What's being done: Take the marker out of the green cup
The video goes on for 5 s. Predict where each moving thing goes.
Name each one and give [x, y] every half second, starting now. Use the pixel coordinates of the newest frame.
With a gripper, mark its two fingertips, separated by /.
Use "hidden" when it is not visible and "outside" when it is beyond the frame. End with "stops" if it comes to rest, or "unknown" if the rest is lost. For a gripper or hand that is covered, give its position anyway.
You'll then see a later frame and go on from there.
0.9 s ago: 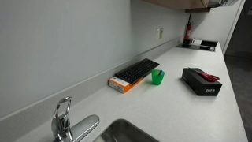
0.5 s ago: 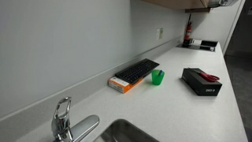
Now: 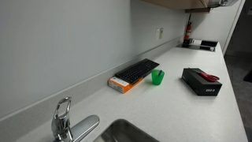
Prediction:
marker with blue cap: [158, 77] [158, 77] [158, 77] [158, 77] [158, 77] [158, 77] [159, 76] [161, 76] [161, 72] [158, 63] [153, 74]
green plastic cup: [157, 77] [157, 77] [157, 77] [157, 77] [157, 77] [157, 77] [159, 77] [163, 78] stops
robot gripper: outside outside outside [173, 77]/[188, 71] [161, 75]/[178, 72] [153, 73]/[170, 72] [153, 72]/[167, 72] [158, 73]/[165, 73] [160, 70]/[163, 70] [158, 61]/[161, 62] [154, 74]/[158, 75]

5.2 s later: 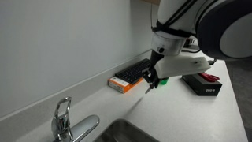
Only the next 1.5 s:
marker with blue cap: [152, 87] [150, 99] [149, 106] [148, 106]
robot gripper: [152, 88]/[156, 88] [151, 100]/[154, 97] [148, 99]/[149, 93] [145, 93]/[144, 85]

